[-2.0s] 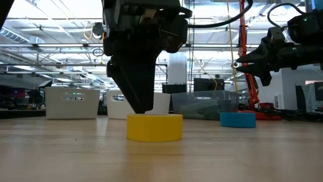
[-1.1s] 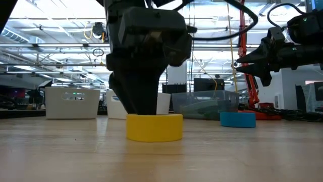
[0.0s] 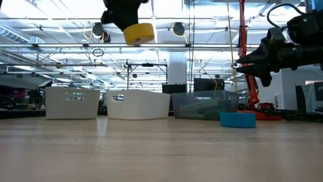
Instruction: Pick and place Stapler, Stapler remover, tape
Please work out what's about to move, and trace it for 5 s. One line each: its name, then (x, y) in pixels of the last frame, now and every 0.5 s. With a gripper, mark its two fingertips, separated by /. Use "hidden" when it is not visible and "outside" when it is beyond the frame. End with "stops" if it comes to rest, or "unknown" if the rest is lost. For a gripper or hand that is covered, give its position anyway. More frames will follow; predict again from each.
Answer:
yellow tape roll: (139, 34) (136, 49) (136, 71) hidden hidden hidden hidden hidden hidden hidden hidden
robot's left gripper: (136, 43)/(137, 42) (132, 50)/(133, 50) (132, 71)/(133, 71) (141, 94)/(142, 95) (144, 98)/(144, 98) (144, 99)/(145, 99) (144, 98)/(146, 98) (144, 91)/(148, 92) (150, 60)/(155, 58) (151, 36)/(155, 31) (147, 34)/(152, 26)
robot's right gripper: (237, 66)/(237, 73) (236, 68)/(237, 75) (236, 68)/(237, 75) (236, 69)/(237, 76) (236, 69)/(238, 76) (236, 69)/(238, 76) (236, 69)/(238, 76) (236, 69)/(237, 76) (236, 67)/(237, 74) (238, 47)/(236, 56) (244, 10)/(238, 21)

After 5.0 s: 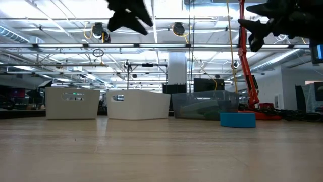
blue tape roll: (238, 120) (238, 120) (238, 120) (238, 120) (238, 120) (238, 120) (238, 120) (238, 120) (239, 117) (241, 114) (211, 82)
robot's left gripper: (147, 34)/(152, 26) (120, 43)/(122, 34) (102, 45)/(103, 37) (99, 48)/(100, 40) (98, 50)/(98, 42) (99, 50)/(98, 43) (99, 50)/(98, 43) stops
robot's right gripper: (244, 10)/(238, 21) (241, 16)/(236, 27) (248, 47)/(243, 57) (241, 78)/(242, 84) (232, 87)/(239, 91) (233, 87)/(241, 91) (236, 99)/(245, 102) (234, 106)/(243, 110) (239, 120)/(248, 123) (241, 114)/(245, 115) (218, 88)/(219, 89)

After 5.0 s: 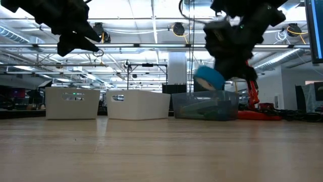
blue tape roll: (209, 79) (176, 40) (169, 26) (168, 21) (167, 18) (167, 17) (168, 19) (168, 21) (158, 36) (147, 53) (135, 70)
robot's left gripper: (99, 50)/(101, 41) (125, 27)/(126, 14) (149, 12)/outside (158, 12)/outside (157, 15)/(159, 0) (162, 17)/(164, 3) (171, 15)/(172, 0) (170, 18)/(171, 6) (170, 17)/(170, 13) (160, 47)/(161, 44) (142, 68)/(143, 66)
robot's right gripper: (214, 85)/(215, 86) (177, 45)/(178, 47) (171, 32)/(171, 34) (169, 27)/(170, 29) (169, 26)/(170, 28) (169, 25)/(169, 28) (169, 28)/(170, 30) (170, 29)/(170, 32) (170, 25)/(170, 32) (186, 26)/(187, 35) (206, 32)/(205, 39)

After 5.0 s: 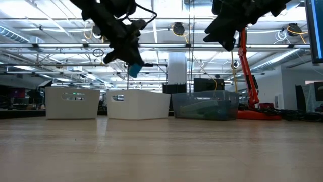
blue tape roll: (135, 70) (129, 74) hidden hidden hidden hidden hidden hidden hidden hidden hidden
robot's left gripper: (142, 68)/(143, 66) (134, 73)/(136, 72) (138, 97)/(139, 97) (136, 105)/(137, 105) (132, 106)/(133, 106) (131, 106)/(135, 106) (137, 89)/(142, 88) (162, 66)/(167, 62) (161, 33)/(166, 25) (128, 24)/(130, 14) (107, 20)/(108, 9)
robot's right gripper: (206, 32)/(205, 39) (208, 30)/(208, 36) (211, 27)/(210, 33) (211, 27)/(210, 33) (211, 27)/(210, 33) (211, 27)/(210, 33) (213, 30)/(213, 36) (271, 47)/(266, 55) (313, 37)/(300, 47) outside outside

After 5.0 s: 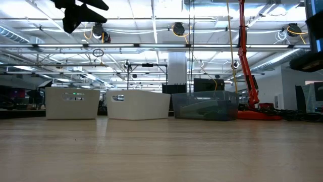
green tape roll: hidden hidden hidden hidden hidden hidden (273, 49) (208, 4) (187, 1) (184, 1) (181, 3)
robot's left gripper: (107, 20)/(109, 9) (106, 19)/(107, 8) (106, 20)/(107, 8) (106, 20)/(107, 8) (106, 20)/(107, 8) (107, 17)/(109, 5) (123, 5)/outside outside outside (169, 2)/outside (171, 6)/outside
robot's right gripper: outside outside outside outside outside outside (260, 24)/(258, 28) outside outside outside outside

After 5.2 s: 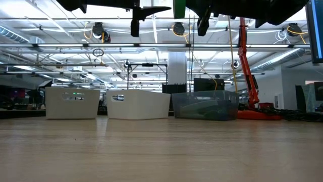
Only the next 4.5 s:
green tape roll: (179, 4) (176, 2) (176, 1) (176, 2) (178, 6) (176, 7) (175, 6) (174, 12) (162, 34) (144, 63)
robot's left gripper: (171, 8)/outside (171, 8)/outside (171, 5)/outside (168, 6)/outside (168, 4)/outside (173, 5)/outside (176, 3)/outside (176, 2)/outside (165, 32)/(166, 30) (141, 68)/(143, 67)
robot's right gripper: outside outside outside outside outside outside/(175, 2) outside/(174, 1) outside/(175, 3) (191, 3)/(189, 15) (207, 5)/(204, 16)

